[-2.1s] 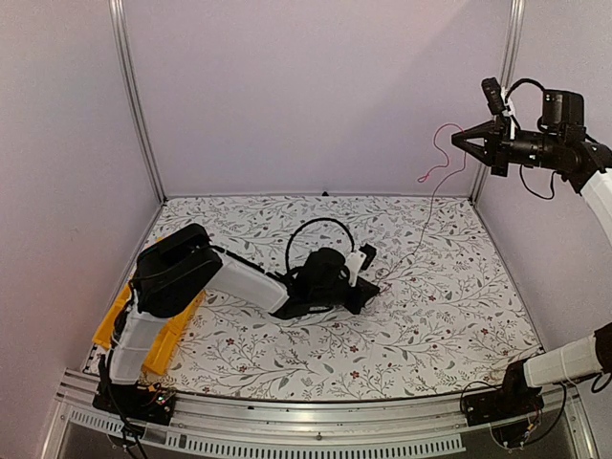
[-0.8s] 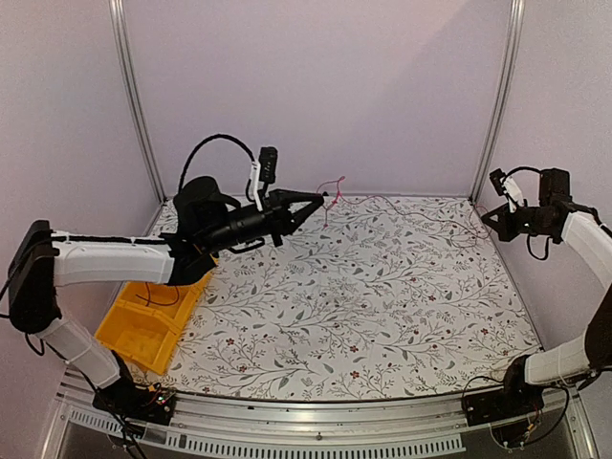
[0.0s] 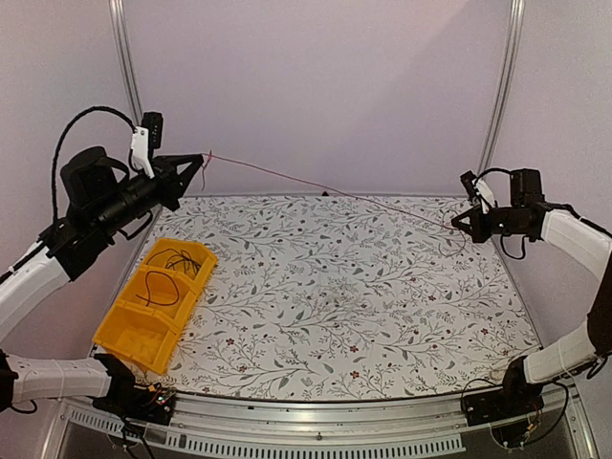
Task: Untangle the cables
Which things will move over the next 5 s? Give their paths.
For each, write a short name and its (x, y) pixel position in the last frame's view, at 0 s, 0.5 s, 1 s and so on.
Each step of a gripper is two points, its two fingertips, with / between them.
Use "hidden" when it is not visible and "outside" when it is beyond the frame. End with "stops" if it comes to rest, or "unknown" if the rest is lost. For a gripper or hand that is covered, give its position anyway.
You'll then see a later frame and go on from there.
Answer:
red cable: (342, 194) (244, 231) (176, 197) (165, 201) (160, 236) (169, 264) (169, 269) (168, 280) (169, 289) (167, 294) (164, 299)
robot's left gripper: (200, 158)/(200, 158) (162, 106)/(163, 106) (128, 74)/(128, 74) (110, 83)/(111, 83) (103, 134)/(103, 134) (103, 205)/(103, 205) (103, 218)/(103, 218) (153, 253)/(154, 253) (167, 282)/(167, 282) (159, 305)/(166, 303) (164, 250)/(181, 243)
robot's right gripper: (452, 222)/(452, 222) (378, 212)/(379, 204) (378, 246)/(379, 236) (384, 248)/(386, 237) (386, 253)/(387, 241) (386, 257)/(388, 245) (387, 265)/(389, 253) (388, 269)/(390, 257) (387, 269)/(389, 257) (383, 272)/(385, 261) (384, 273)/(385, 262)

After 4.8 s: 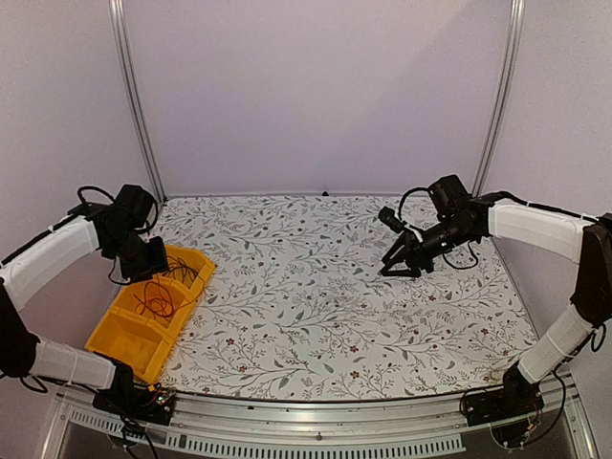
red cable: (164, 297) (163, 300) (161, 301) (159, 300) (150, 300) (143, 303) (139, 305) (145, 303) (149, 303) stops
robot's left gripper: (152, 277)/(170, 270) (191, 278)/(211, 276) (200, 287)/(201, 287) (162, 274)/(163, 274) (134, 242)/(135, 242) (119, 270)/(120, 270) (143, 266)/(144, 266) (147, 300)/(147, 299) (150, 298)/(151, 298) (145, 288)/(155, 283) (126, 284)/(140, 276)
robot's right gripper: (383, 272)/(385, 261) (384, 272)/(386, 261) (385, 271)/(387, 260) (384, 275)/(385, 264) (382, 278)/(382, 267) (382, 280)/(383, 270) (383, 284)/(383, 273) (383, 284)/(383, 274) (383, 286)/(384, 275) stops

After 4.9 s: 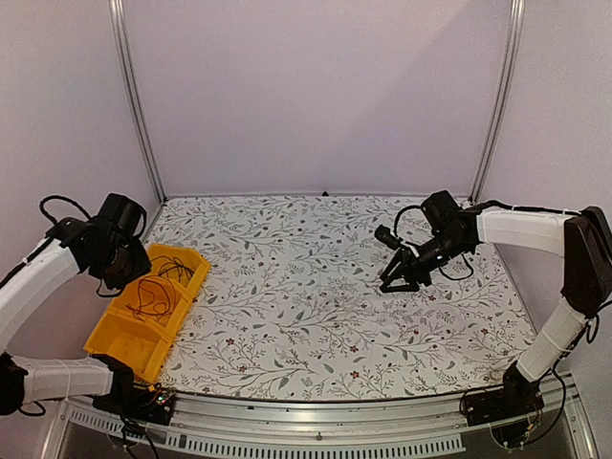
white cable: (340, 296) (340, 296) (340, 296) (340, 296) (340, 296) (340, 296) (340, 296) (342, 295) (358, 243) (383, 193) (361, 221)
robot's left gripper: (130, 276)/(144, 268) (124, 311)/(138, 303) (141, 303)/(141, 303) (140, 303)/(144, 302) (132, 258)/(147, 250) (244, 251)/(260, 255) (271, 258)/(295, 265) (307, 265)/(330, 278) (352, 269)/(369, 279) (348, 283)/(360, 290) (340, 282)/(354, 289)
robot's right gripper: (383, 289)/(383, 279) (383, 291)/(383, 280) (384, 291)/(384, 281) (384, 292)/(384, 281) (405, 257)/(410, 248) (373, 280)/(376, 271) (354, 297)/(356, 293) (356, 286)/(356, 286) (363, 240)/(363, 240) (421, 95)/(421, 95) (477, 35)/(477, 34)

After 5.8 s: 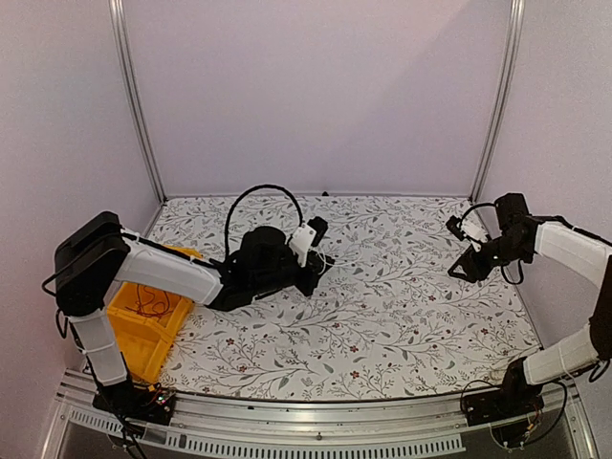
white cable: (327, 263) (337, 265) (343, 263) (390, 181) (395, 184) (388, 199) (382, 206) (384, 209) (384, 210) (359, 220) (239, 254)
robot's left gripper: (330, 260)/(333, 262) (346, 267)/(348, 270) (351, 272)/(354, 275) (319, 280)/(321, 281) (312, 274)/(319, 276) (313, 223)/(327, 228) (360, 239)/(370, 239) (369, 239)/(375, 237) (375, 240)/(378, 238) (340, 230)/(341, 230) (208, 232)/(209, 231)
robot's right gripper: (449, 273)/(458, 262) (390, 274)/(391, 245) (361, 273)/(361, 271) (405, 154)/(405, 153) (410, 146)/(410, 145) (400, 169)/(400, 169) (396, 171)/(396, 171) (394, 181)/(394, 180) (394, 181)/(394, 181) (398, 216)/(401, 199) (394, 253)/(398, 238)

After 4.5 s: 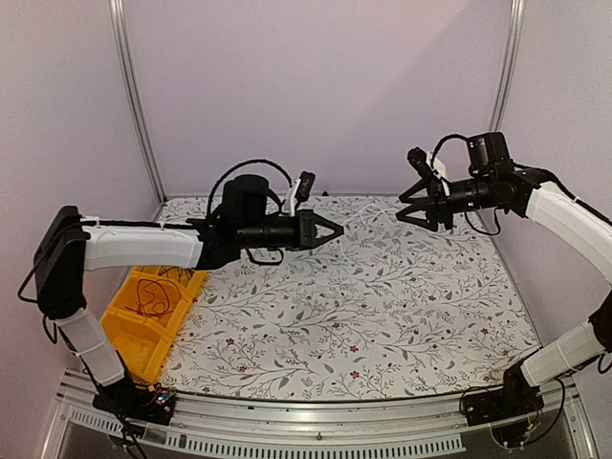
red cable: (149, 304) (149, 304) (149, 304) (149, 304) (150, 304) (157, 297) (168, 273) (176, 251) stops
white cable: (360, 220) (239, 254) (153, 295) (152, 304) (151, 310) (158, 306) (166, 283) (172, 258) (165, 264) (162, 247) (168, 210)
yellow three-compartment bin: (147, 312) (147, 312) (147, 312) (147, 312) (147, 312) (151, 306) (162, 283) (173, 262) stops
robot's left gripper: (340, 230)/(341, 230) (208, 232)/(209, 231) (131, 279)/(131, 279) (126, 308)/(126, 308) (127, 323)/(129, 322) (135, 329)/(136, 329) (157, 289)/(158, 289) (154, 247)/(155, 247) (131, 247)/(132, 247) (113, 215)/(114, 214) (146, 180)/(146, 180)
robot's right gripper: (398, 216)/(401, 199) (394, 253)/(398, 238) (392, 260)/(395, 246) (379, 269)/(380, 255) (376, 275)/(376, 261) (377, 276)/(377, 262) (378, 279)/(378, 265) (379, 280)/(380, 265) (379, 280)/(380, 266) (377, 286)/(378, 273) (376, 288)/(377, 275)

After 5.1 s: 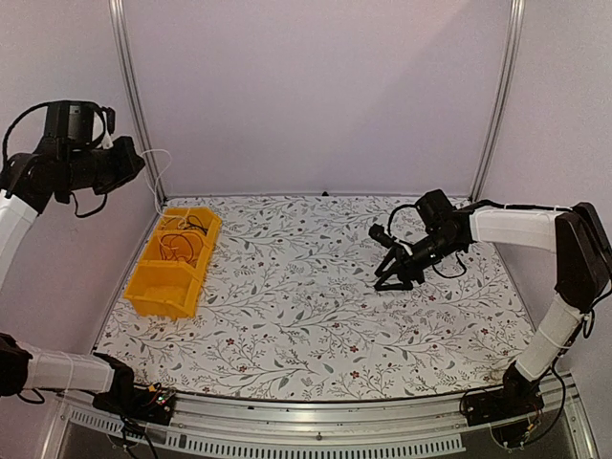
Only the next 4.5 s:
red cable: (176, 251) (176, 251) (176, 251) (176, 251) (176, 251) (176, 251) (176, 251) (174, 256) (170, 264) (170, 264)
white cable: (169, 205) (167, 198) (161, 237) (161, 266) (164, 287) (165, 287) (166, 284) (164, 289) (160, 297) (159, 297)
yellow three-compartment bin: (173, 262) (173, 262) (173, 262) (173, 262) (173, 262) (173, 262) (173, 262) (171, 267) (168, 275) (168, 275)
robot's left gripper: (143, 164)/(143, 164) (141, 158)/(142, 158) (132, 217)/(132, 217) (132, 246)/(133, 246) (149, 280)/(150, 280) (145, 257)/(166, 253) (161, 252)/(175, 252) (160, 259)/(169, 259) (163, 270)/(164, 270) (141, 256)/(142, 256)
robot's right gripper: (376, 288)/(377, 275) (377, 288)/(378, 275) (376, 291)/(377, 278) (375, 293)/(376, 280) (375, 294)/(376, 281) (375, 298)/(376, 286) (375, 302)/(376, 289) (375, 304)/(377, 291) stops

